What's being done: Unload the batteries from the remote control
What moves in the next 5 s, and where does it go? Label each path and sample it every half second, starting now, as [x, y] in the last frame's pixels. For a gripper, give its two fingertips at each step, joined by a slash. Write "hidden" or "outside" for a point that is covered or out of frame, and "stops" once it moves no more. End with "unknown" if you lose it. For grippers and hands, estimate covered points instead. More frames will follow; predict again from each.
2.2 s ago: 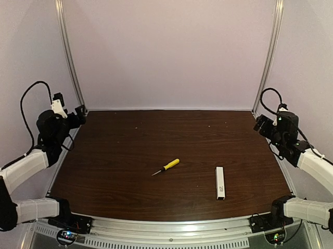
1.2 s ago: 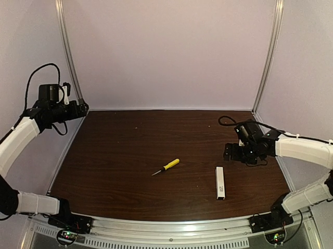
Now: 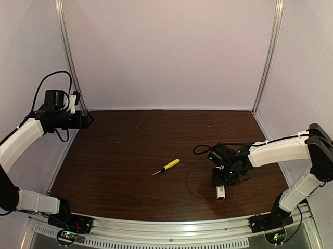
white remote control body: [220, 183] [213, 177] [200, 167] [191, 160] [185, 156] [180, 157] [176, 156] [173, 155] [172, 154] [171, 153] [169, 150]
white battery cover: [220, 182] [213, 176] [200, 165] [192, 158] [186, 154] [180, 155] [176, 154] [174, 153] [172, 152] [171, 151] [169, 148]
left gripper: [94, 120]/[91, 116] [97, 121]/[93, 117] [114, 127]/[112, 124] [122, 128]/[118, 122] [130, 132]/[125, 122] [145, 145]/[147, 133] [151, 147]/[153, 137] [155, 152]/[156, 141] [158, 153]/[157, 141] [159, 151]/[157, 142] [158, 149]/[155, 139]
right gripper: [214, 183]/[224, 182] [209, 179]/[217, 175] [194, 168]/[202, 163] [186, 163]/[194, 156] [180, 160]/[188, 153] [176, 161]/[183, 153] [171, 160]/[179, 153] [168, 159]/[175, 151] [166, 158]/[174, 150] [165, 157]/[173, 149] [165, 154]/[173, 142]

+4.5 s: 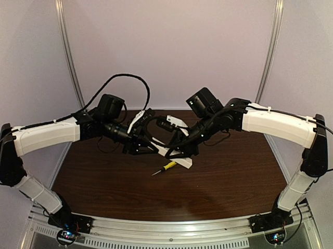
white remote control body: [171, 153] [169, 150] [165, 145] [162, 137] [162, 131] [165, 131] [164, 131] [162, 132] [159, 131] [158, 133] [160, 136]
white battery cover: [171, 151] [169, 148] [166, 143] [163, 134] [163, 128] [165, 129] [164, 129] [162, 129] [160, 129] [159, 130] [161, 133]
left gripper: [159, 151]/[157, 142] [157, 149]/[155, 139] [154, 145]/[151, 135] [150, 139]/[146, 129] [149, 135]/[144, 125] [151, 135]/[146, 126] [149, 135]/[144, 126] [148, 135]/[143, 126] [146, 134]/[141, 125] [145, 135]/[141, 125] [149, 138]/[145, 128]
right gripper: [165, 157]/[173, 149] [165, 154]/[173, 141] [171, 144]/[176, 135] [182, 132]/[185, 128] [187, 127]/[190, 123] [185, 128]/[188, 125] [183, 132]/[186, 130] [179, 132]/[182, 131] [175, 131]/[178, 130] [171, 135]/[174, 133] [164, 142]/[169, 137]

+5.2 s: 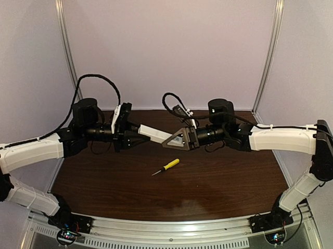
white remote control body: [162, 136] [163, 136] [163, 136] [163, 135] [163, 129] [166, 114] [167, 105] [168, 102] [170, 101] stops
white battery cover: [162, 134] [163, 133] [163, 133] [163, 132] [164, 126] [166, 110] [167, 101] [168, 98] [170, 97] stops
left gripper: [150, 139]/[147, 129] [151, 138]/[147, 128] [151, 137]/[147, 128] [151, 136]/[147, 126] [151, 130]/[146, 120] [152, 115]/[146, 107] [152, 108]/[146, 99] [153, 105]/[147, 97] [155, 104]/[148, 96] stops
right gripper: [162, 144]/[167, 139] [165, 143]/[170, 137] [173, 139]/[178, 132] [185, 136]/[191, 122] [191, 131]/[196, 115] [197, 125]/[200, 107] [196, 116]/[197, 100] [192, 111]/[194, 97] [187, 109]/[190, 96] [183, 109]/[187, 97] [182, 109]/[186, 97]

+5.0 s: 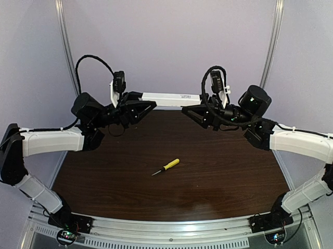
white remote control body: [171, 101] [171, 101] [170, 99] [170, 97] [170, 97] [170, 97] [170, 98] [170, 98] [169, 103] [170, 119] [168, 127]
white battery cover: [171, 96] [171, 96] [170, 95] [170, 93] [170, 93] [170, 93] [170, 93] [170, 94] [169, 99] [170, 115] [167, 124]
left gripper: [157, 104]/[150, 95] [157, 104]/[150, 95] [156, 102]/[149, 94] [155, 101]/[149, 93] [155, 100]/[148, 93] [155, 101]/[149, 93] [155, 101]/[149, 93] [155, 103]/[149, 95] [152, 108]/[148, 97] [148, 121]/[146, 105] [153, 128]/[154, 114]
right gripper: [182, 109]/[186, 97] [182, 109]/[186, 97] [182, 106]/[187, 95] [182, 104]/[187, 93] [181, 103]/[186, 93] [181, 103]/[186, 93] [181, 102]/[186, 93] [180, 102]/[185, 94] [179, 106]/[184, 98] [178, 120]/[183, 112] [176, 127]/[180, 119]

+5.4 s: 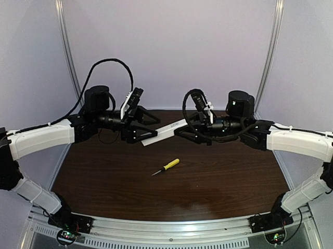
white remote control body: [165, 132] [162, 132] [160, 132] [160, 132] [161, 132] [162, 131] [164, 131] [169, 129] [176, 126] [183, 123] [177, 121]
white battery cover: [165, 130] [161, 129] [159, 129] [160, 129] [160, 129] [161, 129] [163, 128] [168, 126] [176, 123] [183, 120] [178, 118]
left gripper: [158, 133]/[160, 121] [159, 131]/[161, 121] [160, 130]/[162, 121] [161, 130]/[162, 123] [161, 131]/[163, 124] [161, 131]/[163, 125] [162, 130]/[164, 125] [158, 126]/[159, 121] [151, 117]/[151, 114] [144, 109]/[144, 107] [145, 112]/[144, 107]
right gripper: [174, 132]/[177, 123] [169, 132]/[173, 123] [167, 132]/[171, 124] [167, 132]/[171, 124] [167, 132]/[171, 124] [168, 132]/[172, 123] [170, 131]/[174, 123] [174, 130]/[179, 122] [181, 128]/[185, 120] [187, 125]/[192, 117] [181, 124]/[187, 116]

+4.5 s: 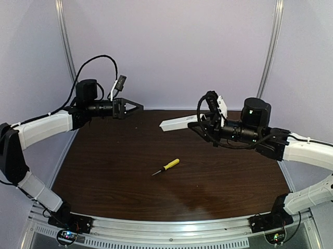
white remote control body: [183, 123] [177, 121] [170, 117] [167, 118] [167, 119] [166, 119] [167, 120] [169, 121] [174, 124] [181, 128] [187, 132]
white battery cover: [183, 120] [177, 118] [170, 114] [167, 115] [167, 116] [166, 117] [166, 117] [167, 119] [163, 115] [159, 113] [157, 115]
left gripper: [144, 108]/[143, 106] [145, 113]/[144, 107] [147, 116]/[147, 110] [148, 118]/[148, 112] [148, 118]/[148, 113] [148, 117]/[149, 114] [148, 118]/[149, 116] [149, 118]/[149, 117] [144, 114]/[144, 112] [139, 110]/[140, 109] [138, 112]/[139, 110]
right gripper: [188, 125]/[193, 117] [181, 124]/[186, 116] [175, 121]/[180, 112] [172, 121]/[177, 113] [171, 122]/[176, 114] [170, 122]/[176, 114] [171, 123]/[176, 115] [171, 125]/[177, 116] [175, 128]/[181, 120] [181, 132]/[188, 124] [188, 136]/[194, 128]

